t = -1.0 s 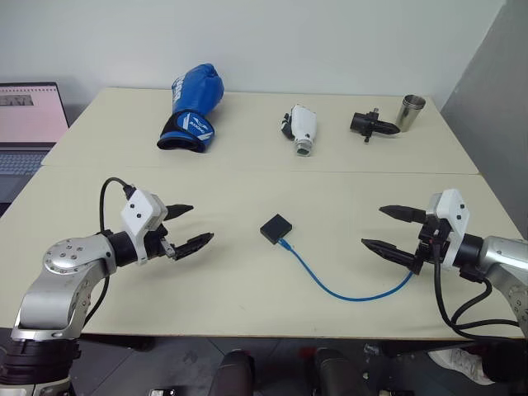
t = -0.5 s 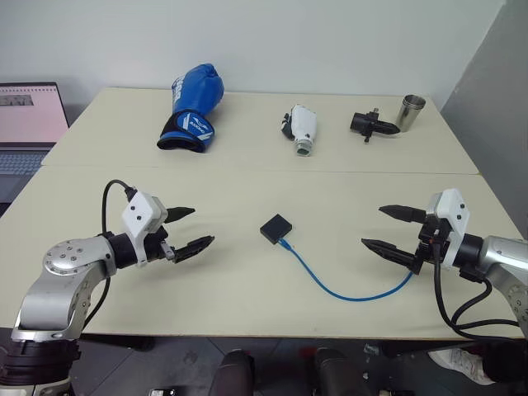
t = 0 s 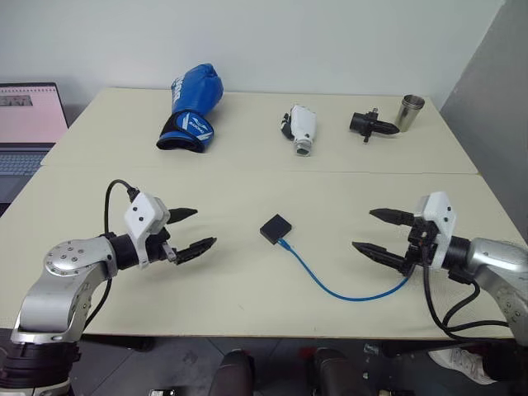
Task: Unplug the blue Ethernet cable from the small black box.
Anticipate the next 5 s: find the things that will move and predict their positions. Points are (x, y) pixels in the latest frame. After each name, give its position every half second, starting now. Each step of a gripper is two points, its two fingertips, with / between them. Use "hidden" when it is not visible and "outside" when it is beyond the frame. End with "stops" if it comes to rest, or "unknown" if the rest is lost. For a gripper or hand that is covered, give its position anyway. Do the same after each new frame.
small black box: (276, 229) (276, 229) (276, 229) (283, 221) (267, 226) (257, 224) (251, 219) (246, 219) (245, 229) (248, 224) (251, 224)
blue Ethernet cable: (365, 268) (365, 268) (365, 268) (375, 262) (374, 252) (369, 246) (365, 242) (362, 241) (361, 247) stops
left gripper: (198, 211)/(217, 238) (216, 238)/(226, 271) (218, 240)/(227, 273) (228, 242)/(238, 267) (243, 226)/(250, 239) (258, 225)/(263, 234) (254, 226)/(257, 231) (248, 226)/(252, 231) (250, 236)/(251, 243) (253, 230)/(254, 239) (255, 231)/(256, 239)
right gripper: (369, 212)/(351, 243) (295, 230)/(274, 257) (289, 235)/(279, 248) (297, 231)/(294, 237) (289, 228)/(288, 234) (279, 225)/(280, 233) (275, 220)/(276, 229) (276, 218)/(276, 238) (279, 217)/(275, 238) (265, 224)/(260, 241) (265, 228)/(260, 244)

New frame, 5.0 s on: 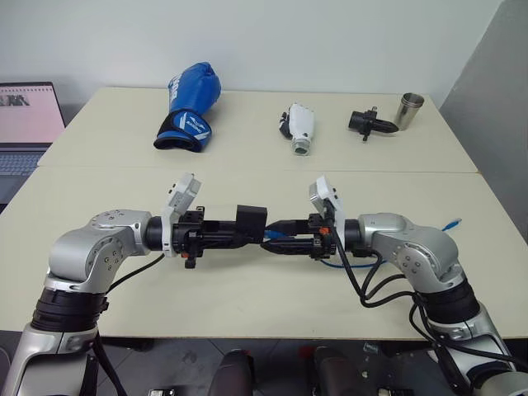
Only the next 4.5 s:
small black box: (251, 224) (252, 225) (251, 229) (249, 225) (246, 218) (244, 210) (215, 182) (200, 195) (198, 200) (198, 200)
blue Ethernet cable: (364, 248) (364, 250) (363, 252) (380, 242) (400, 229) (414, 219) stops
left gripper: (255, 231)/(256, 239) (256, 232)/(257, 241) (253, 237)/(253, 245) (251, 232)/(252, 240) (249, 224)/(250, 232) (248, 215)/(249, 222) (217, 185)/(222, 192) (199, 193)/(212, 199) (185, 201)/(213, 209) (181, 205)/(210, 216)
right gripper: (265, 228)/(260, 244) (266, 231)/(263, 240) (266, 236)/(264, 243) (293, 212)/(292, 219) (326, 182)/(327, 188) (350, 157)/(359, 172) (306, 177)/(296, 203) (292, 188)/(280, 217) (293, 193)/(281, 221) (295, 196)/(283, 224)

